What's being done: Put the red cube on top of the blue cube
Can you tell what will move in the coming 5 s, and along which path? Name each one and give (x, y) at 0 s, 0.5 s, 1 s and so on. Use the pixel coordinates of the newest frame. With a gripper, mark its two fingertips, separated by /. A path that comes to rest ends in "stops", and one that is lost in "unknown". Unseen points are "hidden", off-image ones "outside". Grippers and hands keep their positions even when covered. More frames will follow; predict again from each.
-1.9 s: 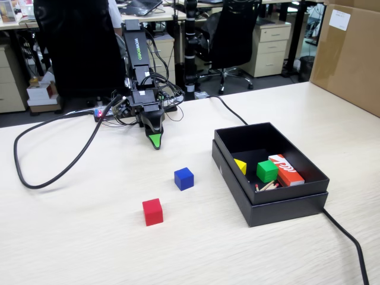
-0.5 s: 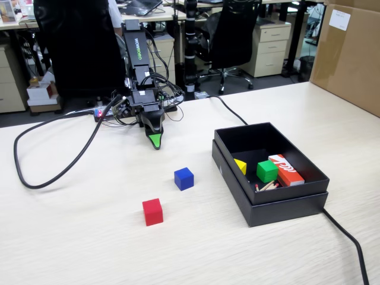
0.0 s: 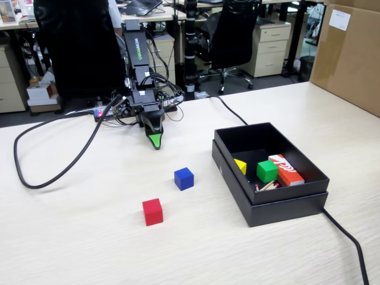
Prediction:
black and green gripper: (158, 148)/(157, 147) (158, 148)/(157, 147) (158, 148)/(157, 147) (158, 148)/(157, 147) (158, 148)/(157, 147) (158, 146)/(157, 147) (159, 136)/(157, 144) (160, 125)/(158, 132) (157, 157)/(151, 159) (149, 199)/(148, 195) (151, 210)/(150, 204)

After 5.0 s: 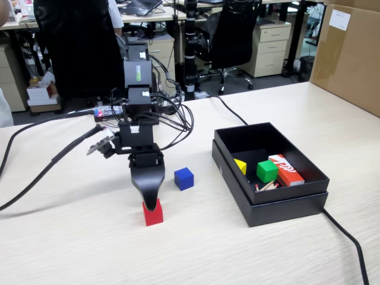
red cube: (153, 212) (153, 212) (153, 212) (153, 210) (152, 205) (156, 174) (178, 147) (181, 156) (179, 160) (180, 163) (181, 165)
black and green gripper: (151, 210)/(150, 204) (154, 216)/(152, 208) (155, 219)/(152, 210) (153, 218)/(152, 210) (151, 215)/(151, 207) (156, 185)/(156, 177) (179, 157)/(177, 150) (182, 165)/(180, 158) (181, 170)/(179, 163) (181, 172)/(180, 165) (183, 175)/(181, 167)

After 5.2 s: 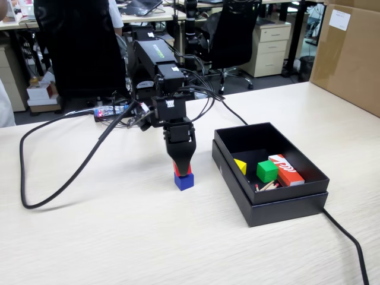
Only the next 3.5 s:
black and green gripper: (183, 176)/(181, 168) (185, 177)/(181, 168) (176, 156)/(171, 152) (166, 135)/(161, 137) (163, 138)/(160, 139) (161, 147)/(160, 146) stops

